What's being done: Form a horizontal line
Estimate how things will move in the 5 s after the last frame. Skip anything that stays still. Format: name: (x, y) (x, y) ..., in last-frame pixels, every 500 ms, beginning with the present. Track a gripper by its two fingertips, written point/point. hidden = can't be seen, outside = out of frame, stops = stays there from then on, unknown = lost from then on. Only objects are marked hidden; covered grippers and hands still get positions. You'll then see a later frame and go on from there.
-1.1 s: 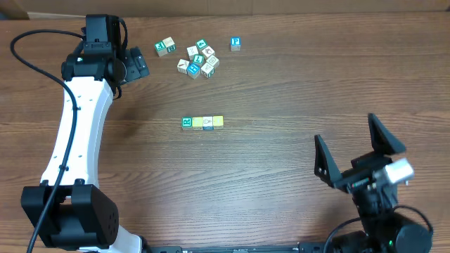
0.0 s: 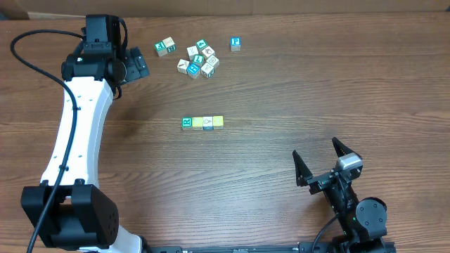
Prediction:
robot's left gripper: (101, 80)/(136, 66) (101, 80)/(136, 66) (101, 80)/(136, 66) (101, 80)/(136, 66) (99, 85)/(135, 74) (116, 99)/(152, 90) (143, 113)/(174, 107) (142, 131)/(173, 127) (134, 145)/(166, 142) (127, 149)/(162, 148) (126, 148)/(163, 148)

